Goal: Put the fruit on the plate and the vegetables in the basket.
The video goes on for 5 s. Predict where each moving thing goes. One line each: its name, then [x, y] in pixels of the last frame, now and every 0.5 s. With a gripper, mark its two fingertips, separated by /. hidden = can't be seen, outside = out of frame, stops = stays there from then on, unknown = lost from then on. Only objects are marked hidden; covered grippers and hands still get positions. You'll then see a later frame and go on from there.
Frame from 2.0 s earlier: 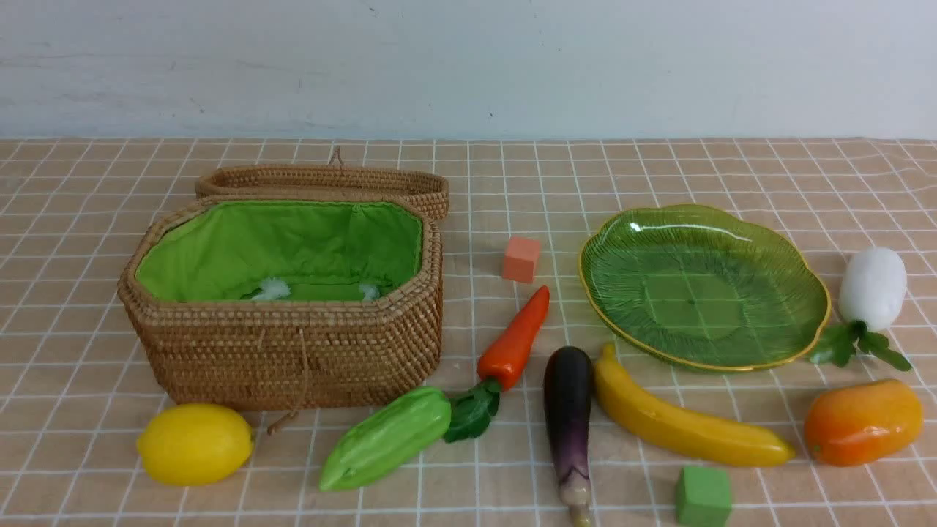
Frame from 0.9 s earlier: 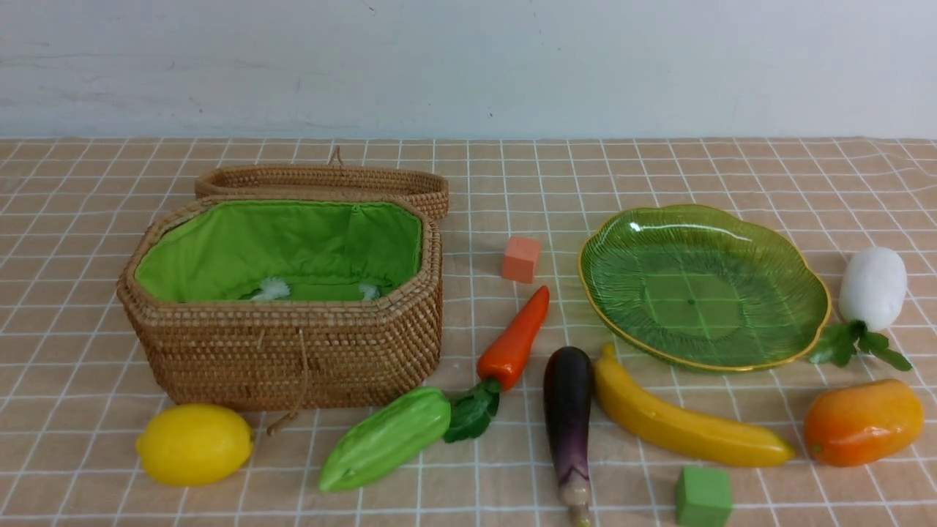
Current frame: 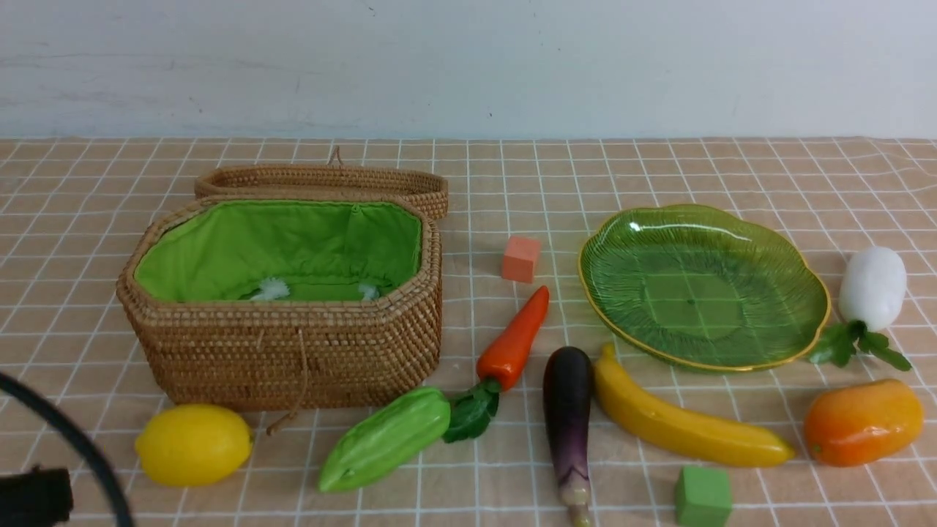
yellow lemon: [195, 445] [195, 445] [195, 445] [195, 445] [196, 454] [187, 473] [169, 501] [496, 327] [681, 286] [697, 310] [731, 299]
robot's left gripper: [55, 488]/[55, 488] [128, 512]/[128, 512] [186, 475]/[187, 478] [199, 384]/[205, 469] [208, 419]/[198, 492] [196, 447]/[182, 521] [159, 480]/outside [458, 275]/[505, 345] [691, 257]/[740, 297] [686, 285]/[735, 326] [651, 239]/[696, 264]

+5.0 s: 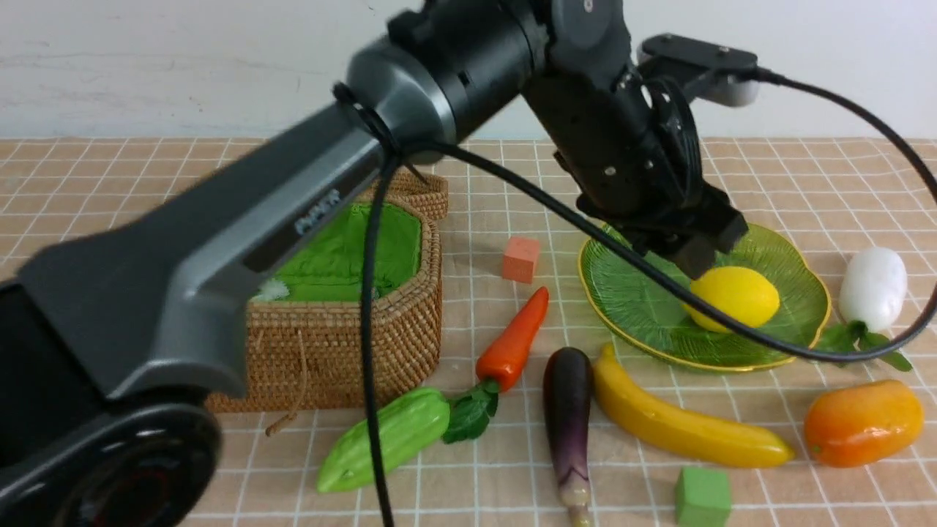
green gourd: [385, 439] [385, 439] [387, 443] [390, 445] [348, 372] [268, 261] [259, 263] [282, 289] [288, 293] hidden [288, 291]
orange carrot with leaves: [501, 362] [501, 362] [501, 362] [501, 362] [501, 362] [501, 362] [501, 362] [501, 362] [500, 362] [467, 320] [390, 213]
robot's left gripper: [651, 239]/[696, 264] [445, 380]/[457, 389] [343, 424]/[391, 481] [358, 435]/[396, 480] [380, 409]/[416, 462] [204, 227]/[240, 276] [197, 208]/[254, 275] [426, 253]/[426, 253] [498, 308]/[540, 336] [498, 342]/[528, 366] [490, 174]/[524, 213]

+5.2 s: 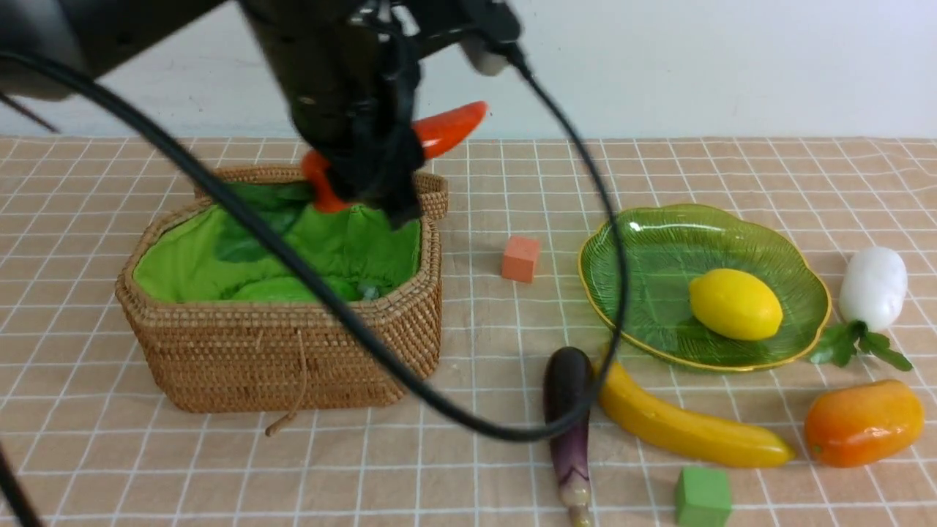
purple eggplant: [568, 427] [568, 427] [568, 427] [568, 427] [559, 389] [452, 265] [296, 209] [298, 279] [310, 299] stops
yellow banana: [681, 420] [681, 420] [681, 420] [681, 420] [703, 433] [736, 452] [736, 452] [736, 452] [736, 452] [736, 452] [728, 426]
robot's left gripper: [361, 148]/[387, 194] [281, 210]/[297, 253] [318, 251]/[369, 277] [553, 431]/[587, 451] [542, 440]/[574, 456] [446, 197]/[475, 229] [244, 235]/[253, 268] [216, 162]/[276, 221] [330, 293]/[330, 293] [124, 506]/[124, 506] [99, 489]/[99, 489]
robot's right gripper: outside outside outside outside outside outside outside outside [847, 440]/[870, 420] [784, 489]/[802, 450] [752, 495]/[761, 454]

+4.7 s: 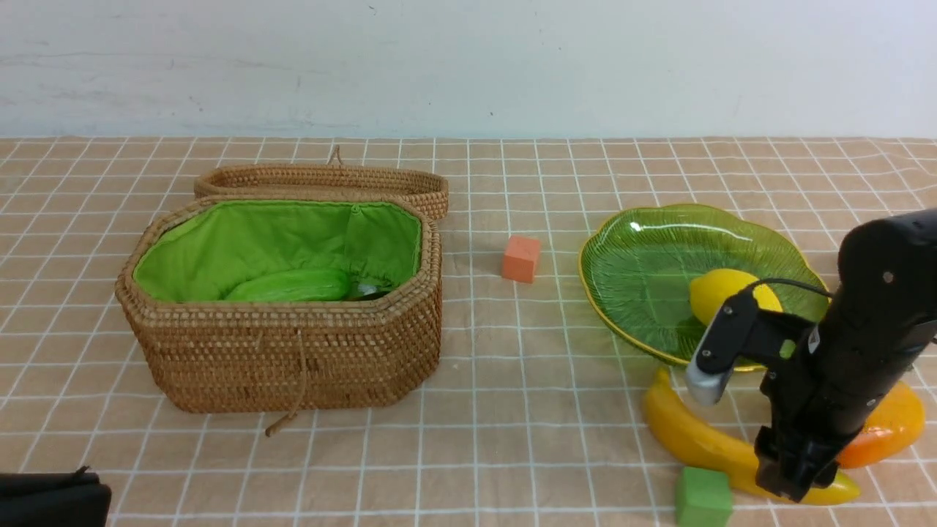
yellow lemon: [733, 305] [747, 290] [750, 293] [751, 287] [747, 288] [747, 288] [747, 288] [747, 288] [747, 288] [735, 286] [728, 286]
yellow banana: [736, 452] [723, 408] [663, 263] [659, 284] [684, 283] [684, 283] [684, 283] [684, 283] [684, 283] [678, 284] [671, 284]
orange mango: [864, 422] [867, 424] [864, 422] [864, 422] [864, 422] [876, 440] [888, 458] [928, 350] [860, 238] [804, 255] [777, 268]
robot's left gripper: [96, 498]/[96, 498] [102, 482]/[102, 482] [119, 448]/[119, 448] [120, 448]/[120, 448] [119, 448]/[119, 448] [115, 439]/[115, 439] [115, 439]/[115, 439] [114, 437]/[115, 438] [165, 379]/[166, 380] [205, 386]/[206, 387] [205, 384]/[206, 385]
robot's right gripper: [769, 488]/[782, 444] [744, 489]/[750, 457] [645, 302]/[670, 283] [616, 260]/[671, 266] [811, 317]/[860, 324] [844, 386]/[925, 436] [833, 427]/[900, 459] [881, 346]/outside [807, 196]/[868, 202] [764, 252]/[818, 246] [840, 182]/[902, 187]

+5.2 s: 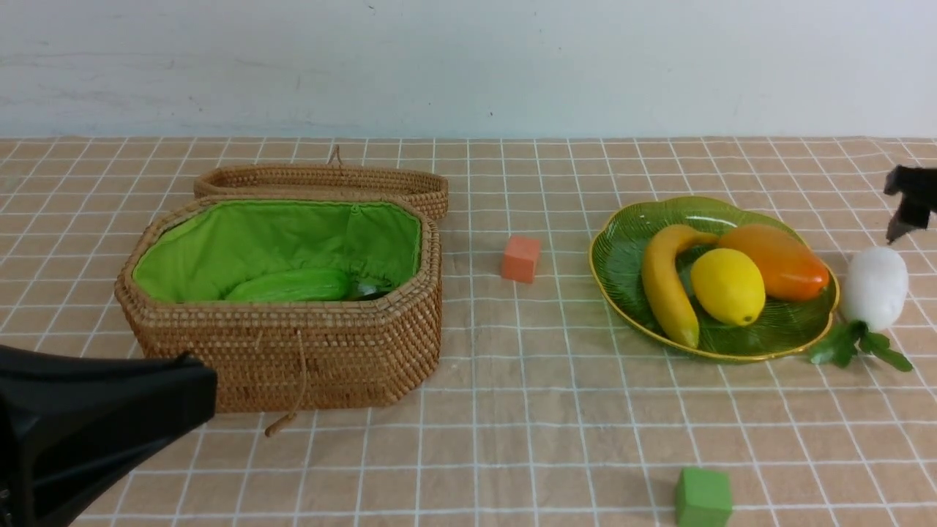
white radish with leaves: [870, 305] [876, 306] [908, 265] [473, 85] [277, 239] [302, 247] stops
robot's left gripper: [205, 384]/[207, 386] [208, 380]/[210, 382] [181, 359]/[184, 361] [42, 296]/[45, 296] [47, 292]/[50, 293] [89, 257]/[92, 258] [106, 456]/[108, 458] [95, 465]/[98, 468] stops
robot's right gripper: [890, 239]/outside [846, 282]/[902, 304] [862, 245]/[919, 261] [401, 36]/[448, 15] [218, 187]/[278, 135] [455, 128]/[472, 119] [841, 268]/[842, 267] outside outside outside outside

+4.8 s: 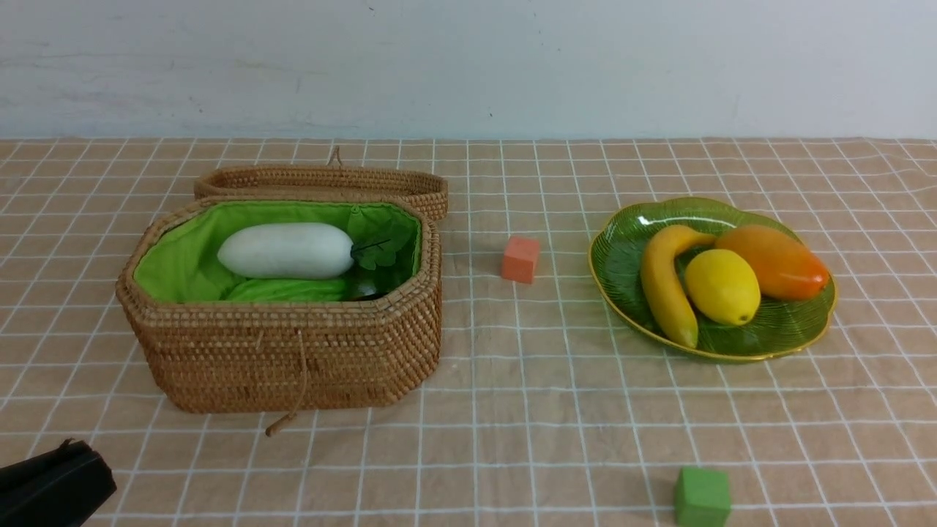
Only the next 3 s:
robot's left gripper: [93, 463]/[100, 470] [92, 462]/[101, 471] [39, 442]/[42, 443] outside outside stops

